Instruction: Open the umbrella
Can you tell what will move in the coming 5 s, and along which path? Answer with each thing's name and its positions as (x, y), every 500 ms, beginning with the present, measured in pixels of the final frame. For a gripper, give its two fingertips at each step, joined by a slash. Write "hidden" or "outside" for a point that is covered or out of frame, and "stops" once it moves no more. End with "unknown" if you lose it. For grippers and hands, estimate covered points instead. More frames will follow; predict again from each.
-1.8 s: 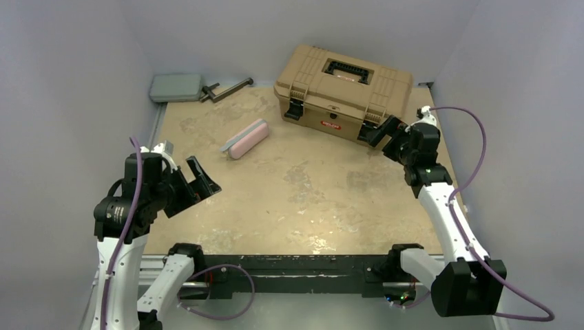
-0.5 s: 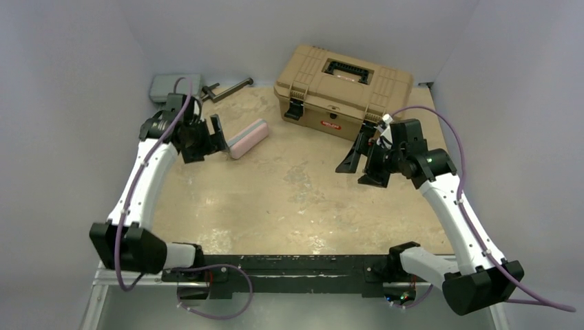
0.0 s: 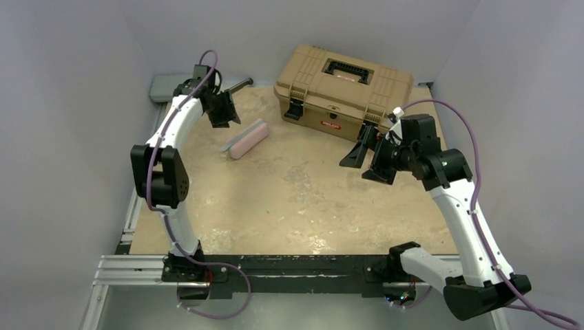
pink zippered umbrella case: (245, 139) (245, 139) (245, 139) (257, 151) (272, 170) (281, 182) (285, 187) (286, 189) (286, 188) (290, 167) (295, 141)
beige folding umbrella: hidden hidden hidden (259, 159) (270, 172) (278, 184) (282, 190) (283, 193) (284, 192) (289, 172) (296, 146)
robot's left gripper: (230, 126)/(239, 123) (260, 149)/(269, 148) (232, 111)/(241, 107) (241, 141)/(248, 136) (255, 165)/(276, 159) (250, 174)/(270, 168) (261, 182)/(283, 175) (265, 195)/(282, 191) (279, 193)/(280, 193) (284, 170)/(285, 170) (290, 149)/(291, 148)
robot's right gripper: (341, 163)/(362, 175) (345, 161)/(365, 175) (343, 157)/(363, 171) (345, 155)/(365, 169) (342, 157)/(363, 171) (336, 161)/(355, 177) (337, 165)/(356, 181) (337, 166)/(356, 180) (334, 165)/(354, 179) (327, 152)/(345, 165) (310, 127)/(324, 137)

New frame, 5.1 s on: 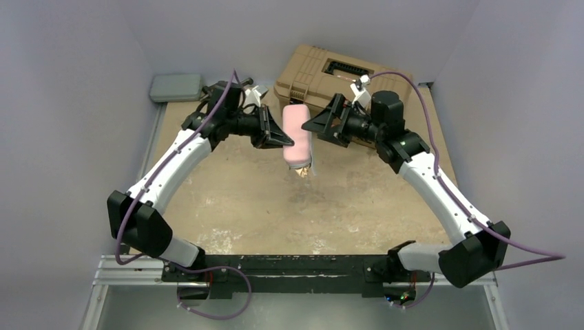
pink zippered umbrella case: (297, 136) (298, 123) (300, 124) (302, 122) (306, 124) (310, 124) (314, 122) (315, 120) (317, 119) (318, 120) (319, 129)
beige folding umbrella: (297, 141) (300, 130) (301, 130) (303, 129) (307, 130) (311, 130) (314, 128) (316, 126) (318, 126) (319, 127) (320, 135)
robot's left gripper: (292, 144)/(292, 143) (294, 133)/(294, 132) (288, 136)/(298, 121) (262, 140)/(278, 136) (263, 159)/(274, 175) (290, 157)/(297, 172) (304, 158)/(308, 171) (308, 157)/(311, 165) (311, 155)/(312, 159) (311, 157)/(311, 158) (306, 160)/(307, 161)
robot's right gripper: (303, 126)/(317, 135) (296, 124)/(308, 132) (297, 126)/(302, 130) (299, 124)/(305, 129) (304, 129)/(310, 135) (309, 127)/(315, 132) (311, 122)/(318, 128) (312, 121)/(319, 127) (314, 120)/(321, 125) (316, 122)/(322, 127) (317, 133)/(325, 137)

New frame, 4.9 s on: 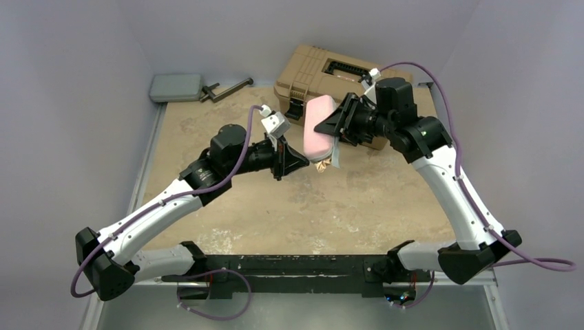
pink zippered umbrella case: (319, 128) (314, 139) (307, 152) (306, 163) (305, 170) (300, 181) (290, 196) (281, 209) (281, 211) (278, 212) (288, 192)
beige folding umbrella: (320, 134) (315, 145) (309, 157) (309, 168) (308, 174) (304, 184) (293, 199) (284, 212) (284, 214) (281, 214) (291, 195)
robot's left gripper: (308, 160)/(308, 160) (298, 162)/(298, 163) (291, 161)/(292, 162) (285, 157)/(285, 157) (281, 149)/(281, 150) (277, 156)/(278, 157) (268, 163)/(268, 164) (265, 176)/(265, 177) (265, 180)/(264, 180) (262, 143)/(262, 166) (243, 131)/(249, 157)
robot's right gripper: (318, 130)/(325, 135) (310, 141)/(317, 145) (302, 156)/(310, 159) (305, 167)/(312, 169) (304, 171)/(311, 173) (298, 186)/(305, 186) (282, 202)/(289, 201) (277, 213)/(283, 212) (274, 216)/(281, 214) (276, 214)/(283, 213) (284, 198)/(292, 197)

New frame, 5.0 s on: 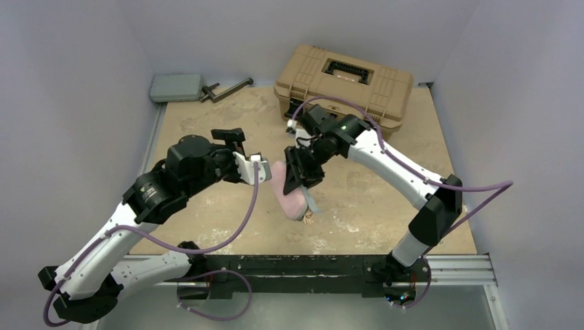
pink zippered umbrella case: (289, 191) (286, 178) (286, 183) (279, 201) (279, 201) (279, 202) (278, 203) (277, 204) (253, 158) (243, 148) (224, 153)
beige folding umbrella: (292, 193) (289, 181) (288, 187) (281, 206) (281, 206) (281, 207) (280, 207) (278, 206) (276, 200) (269, 202) (269, 203)
robot's left gripper: (241, 130)/(248, 156) (220, 123)/(248, 137) (222, 160)/(248, 163) (226, 164)/(252, 167) (242, 181)/(263, 183) (238, 188)/(258, 189) (232, 191)/(252, 189) (231, 195)/(251, 191) (217, 193)/(238, 188) (195, 200)/(216, 194) (191, 203)/(213, 196)
robot's right gripper: (287, 193)/(295, 193) (290, 167)/(299, 168) (281, 183)/(297, 185) (303, 180)/(326, 178) (295, 199)/(312, 200) (283, 206)/(298, 207) (279, 207)/(293, 205) (286, 206)/(293, 204) (262, 164)/(269, 162) (249, 154)/(256, 154) (223, 136)/(239, 137)

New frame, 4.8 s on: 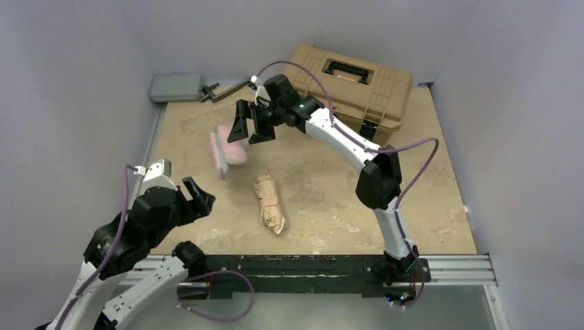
pink zippered umbrella case: (228, 149) (216, 161) (206, 171) stops
beige folding umbrella: (269, 203) (269, 203) (269, 203) (269, 203) (276, 203) (296, 211) (304, 221) (303, 220) (302, 219) (298, 212) (280, 157)
robot's left gripper: (191, 203)/(213, 196) (200, 197)/(222, 191) (208, 196)/(231, 191) (205, 204)/(228, 198) (195, 216)/(217, 208) (199, 216)/(220, 208) (213, 208)/(234, 202) (216, 206)/(237, 200) (214, 206)/(236, 201) (221, 201)/(244, 197) (231, 159)/(254, 151)
robot's right gripper: (228, 142)/(248, 143) (241, 140)/(260, 136) (282, 199)/(304, 193) (258, 182)/(262, 181) (250, 197)/(250, 197) (305, 190)/(306, 190) (325, 221)/(334, 219) (307, 210)/(323, 205) (308, 231)/(323, 228) (307, 228)/(310, 227) (283, 172)/(287, 171)

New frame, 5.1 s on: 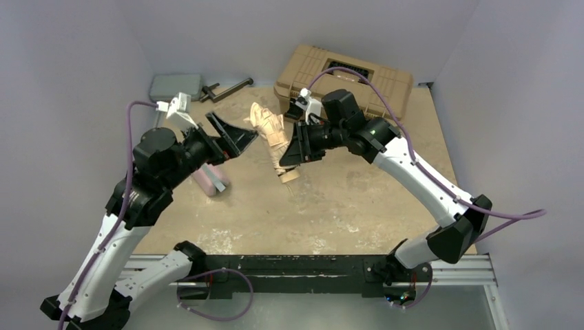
beige folding umbrella: (275, 141) (276, 127) (280, 112) (276, 108) (271, 108) (267, 120) (272, 141) (275, 147) (277, 146) stops
robot's left gripper: (236, 140)/(256, 132) (259, 107)/(271, 97) (248, 102)/(263, 91) (258, 97)/(269, 87) (269, 89)/(273, 84) (269, 101)/(272, 98) (268, 127)/(273, 124) (272, 132)/(278, 129) (275, 131)/(281, 128) (277, 130)/(283, 127) (280, 134)/(286, 131)
robot's right gripper: (282, 163)/(286, 162) (280, 148)/(283, 149) (285, 135)/(288, 136) (282, 130)/(285, 130) (279, 131)/(280, 131) (278, 131)/(289, 131) (288, 123)/(308, 121) (281, 133)/(297, 130) (279, 139)/(293, 136) (282, 140)/(290, 139) (288, 145)/(289, 144)

